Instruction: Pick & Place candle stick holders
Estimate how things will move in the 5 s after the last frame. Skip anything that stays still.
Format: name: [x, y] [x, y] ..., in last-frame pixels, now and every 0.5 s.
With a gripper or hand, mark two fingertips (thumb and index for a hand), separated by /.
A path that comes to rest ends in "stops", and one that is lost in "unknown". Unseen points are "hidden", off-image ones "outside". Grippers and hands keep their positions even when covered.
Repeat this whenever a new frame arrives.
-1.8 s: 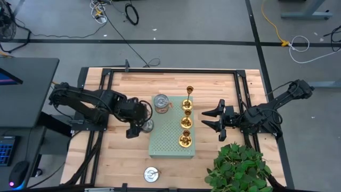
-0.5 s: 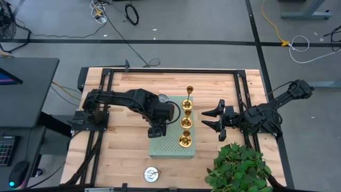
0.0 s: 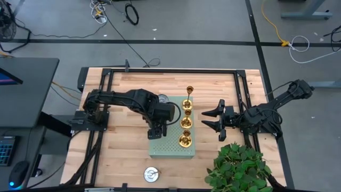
robot's left gripper: [158, 116]/[159, 131] [159, 116]/[160, 132] [159, 115]/[159, 131] [158, 114]/[159, 130] [152, 124]/[152, 141] [146, 149]/[142, 168] [150, 171]/[145, 190] [155, 174]/outside [156, 171]/[151, 189] [157, 168]/[153, 186] [156, 166]/[151, 184]

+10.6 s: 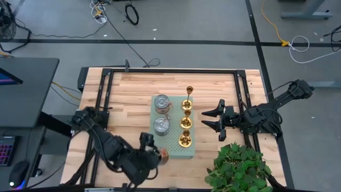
silver-lidded candle jar: [160, 157] [161, 145] hidden hidden hidden [164, 140] stops
robot's left gripper: [157, 149]/[152, 167] [160, 136]/[157, 153] [161, 134]/[157, 152] [162, 134]/[158, 151] [163, 133]/[158, 151] [163, 132]/[158, 150] [157, 135]/[152, 153] [133, 116]/[130, 138] [119, 104]/[119, 125] [124, 112]/[122, 129] [124, 106]/[123, 123]

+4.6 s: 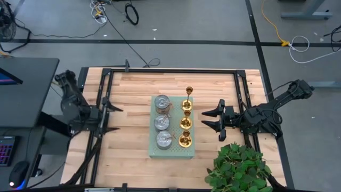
robot's left gripper: [124, 111]/[121, 129] [124, 106]/[123, 123] [134, 110]/[133, 125] stops
robot's right gripper: [201, 121]/[202, 114] [201, 121]/[202, 114] [201, 121]/[202, 114] [201, 122]/[201, 115] [201, 122]/[201, 115] [204, 130]/[202, 124] [201, 122]/[201, 115] [213, 117]/[212, 110] [210, 116]/[210, 111] stops

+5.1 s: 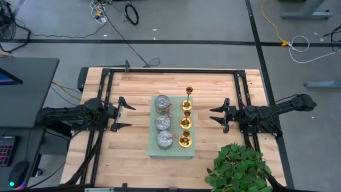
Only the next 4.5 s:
black computer mouse: [19, 175] [19, 175] [19, 175] [17, 171] [15, 166] [18, 169] [20, 173] stops
human hand: outside outside outside [1, 182]/[9, 171] [3, 169]/[12, 159] [5, 171]/[15, 162] [7, 172]/[18, 164] [4, 172]/[13, 167] [2, 172]/[12, 168] [7, 171]/[19, 165]

